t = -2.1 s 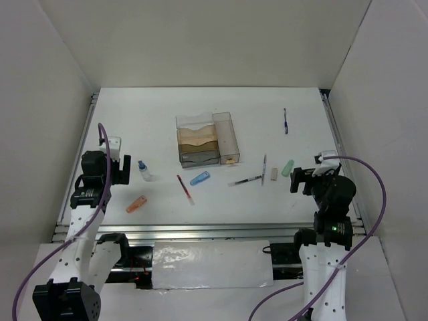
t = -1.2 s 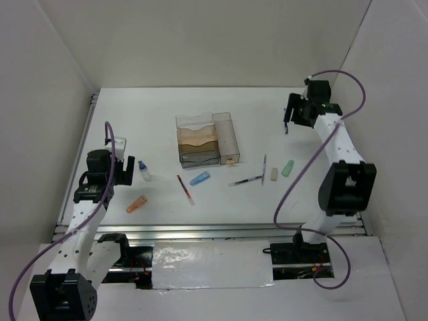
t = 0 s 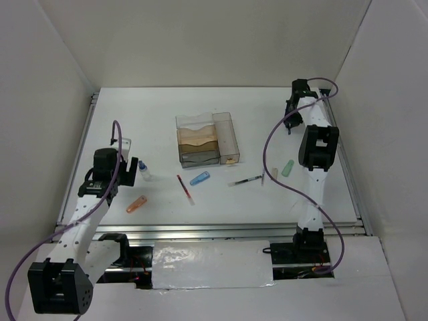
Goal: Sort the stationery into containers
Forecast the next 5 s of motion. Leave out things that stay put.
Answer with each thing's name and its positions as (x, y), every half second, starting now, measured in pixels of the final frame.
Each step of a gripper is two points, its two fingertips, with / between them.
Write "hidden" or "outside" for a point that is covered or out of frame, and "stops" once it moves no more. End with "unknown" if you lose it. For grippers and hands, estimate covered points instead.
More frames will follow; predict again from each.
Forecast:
dark blue pen: (288, 122) (280, 123) (251, 134) (225, 144) (223, 144) (221, 144) (221, 144) (221, 144) (221, 144) hidden (221, 144)
red pen: (185, 190) (185, 190) (185, 190) (185, 190) (185, 190) (185, 190) (185, 190) (185, 190) (185, 189) (192, 166) (224, 127)
robot's left gripper: (105, 170)/(129, 174) (108, 170)/(131, 175) (107, 167)/(131, 171) (103, 166)/(127, 169) (103, 167)/(127, 170) (103, 167)/(127, 170) (101, 167)/(125, 169) (96, 159)/(122, 159) (97, 156)/(123, 156) (102, 144)/(128, 145) (114, 143)/(138, 146)
robot's right gripper: (287, 127)/(290, 127) (286, 136)/(286, 136) (239, 131)/(239, 131) (225, 148)/(225, 148) (223, 142)/(228, 142) (221, 142)/(227, 141) (181, 195)/(187, 189) (184, 194)/(189, 189) (184, 190)/(184, 190) (197, 148)/(197, 148) (225, 125)/(225, 125)

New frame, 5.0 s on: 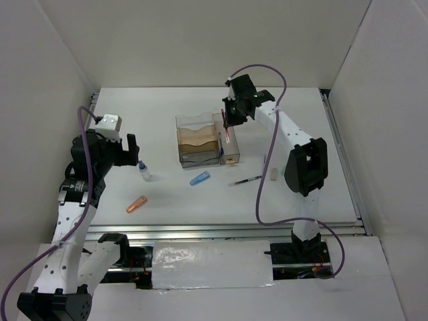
red pen: (225, 126) (226, 133) (229, 142) hidden (229, 142) (229, 142) (229, 142) hidden (229, 142) stops
black pen: (245, 181) (245, 181) (245, 181) (245, 181) (245, 181) (245, 181) (241, 174) (229, 144) (213, 125) (223, 134) (226, 140)
robot's left gripper: (114, 143)/(138, 146) (117, 146)/(141, 150) (160, 151)/(173, 161) (228, 164)/(233, 175) (239, 177)/(242, 186) (241, 180)/(243, 186) (233, 189)/(233, 190) (224, 140)/(225, 140) (213, 128)/(214, 128) (223, 136)/(223, 136) (221, 136)/(232, 134)
robot's right gripper: (225, 125)/(225, 125) (223, 132)/(226, 132) (242, 126)/(250, 127) (275, 142)/(283, 144) (285, 148)/(293, 150) (289, 147)/(296, 149) (291, 144)/(298, 147) (286, 145)/(292, 147) (279, 148)/(285, 150) (276, 150)/(282, 152) (271, 155)/(278, 156)

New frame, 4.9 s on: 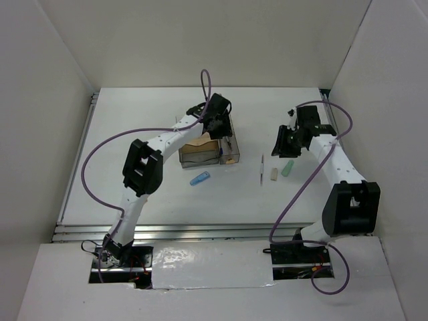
pale blue and white pen: (261, 169) (263, 169) (261, 164) (252, 133) (229, 126) (226, 134) (228, 138) stops
robot's left gripper: (221, 138)/(231, 135) (204, 115)/(216, 112) (157, 119)/(173, 116) (132, 128)/(145, 124) (128, 136)/(143, 132) (122, 149)/(139, 149) (123, 164)/(133, 172) (135, 168)/(139, 179) (136, 167)/(140, 179) (120, 158)/(130, 171) (133, 169)/(142, 182)
robot's right gripper: (272, 154)/(279, 155) (263, 166)/(269, 166) (257, 173)/(261, 173) (256, 152)/(256, 152) (226, 126)/(226, 126) (223, 137)/(226, 137) (223, 143)/(228, 142) (230, 140)/(234, 140) stops

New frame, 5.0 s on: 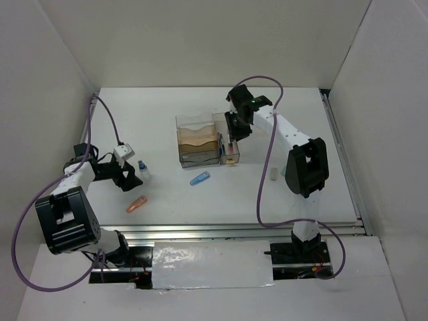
clear bottle with blue cap: (144, 171) (144, 171) (145, 169) (138, 149) (133, 155) (138, 155) (147, 143) (174, 107) (192, 115) (195, 118) (195, 121)
robot's left gripper: (133, 169)/(142, 182) (135, 160)/(143, 173) (142, 162)/(147, 170) (137, 142)/(141, 147) (136, 151)/(141, 155) (137, 152)/(145, 158) (133, 160)/(138, 163) (168, 106)/(172, 112) (187, 116)/(189, 123) (188, 116)/(190, 123) (186, 110)/(191, 122)
robot's right gripper: (231, 141)/(235, 140) (231, 142)/(236, 141) (231, 142)/(235, 141) (234, 147)/(238, 146) (234, 149)/(238, 148) (236, 149)/(240, 148) (237, 148)/(241, 147) (245, 148)/(248, 148) (251, 149)/(254, 149) (253, 150)/(256, 150) (254, 150)/(259, 149)

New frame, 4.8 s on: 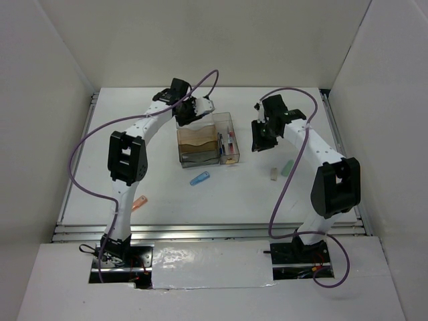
orange highlighter: (136, 204) (136, 204) (136, 204) (136, 204) (136, 204) (136, 204) (136, 204) (135, 203) (135, 202) (140, 199) (152, 173)
robot's left gripper: (187, 116)/(189, 124) (182, 91)/(190, 103) (135, 127)/(150, 138) (131, 185)/(142, 197) (131, 190)/(142, 202) (131, 190)/(142, 201) (131, 193)/(140, 202) (134, 198)/(140, 204) (135, 199)/(139, 203) (140, 197)/(144, 201) (153, 160)/(157, 165)
robot's right gripper: (253, 150)/(257, 150) (260, 143)/(265, 142) (280, 149)/(293, 148) (281, 168)/(295, 166) (284, 166)/(299, 164) (285, 167)/(300, 165) (286, 168)/(302, 167) (283, 169)/(298, 168) (282, 170)/(297, 169) (280, 171)/(295, 170) (278, 172)/(293, 171)

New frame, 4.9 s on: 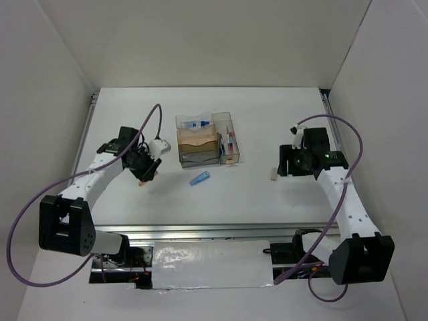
orange highlighter: (148, 178) (165, 158) (183, 139) (193, 135) (194, 140) (194, 140) (194, 140) (194, 140) (194, 140) hidden (194, 140)
blue highlighter: (200, 178) (200, 178) (200, 178) (200, 178) (200, 178) (200, 178) (200, 178) (200, 178) (207, 174) (209, 142) (196, 125)
robot's left gripper: (149, 174)/(153, 178) (176, 129)/(180, 135) (192, 123)/(196, 128) (193, 124)/(198, 131) (185, 135)/(191, 143) (180, 174)/(187, 182) (189, 177)/(197, 185) (194, 178)/(201, 186) (203, 187)/(206, 192) (206, 127)/(208, 132) (189, 129)/(191, 133)

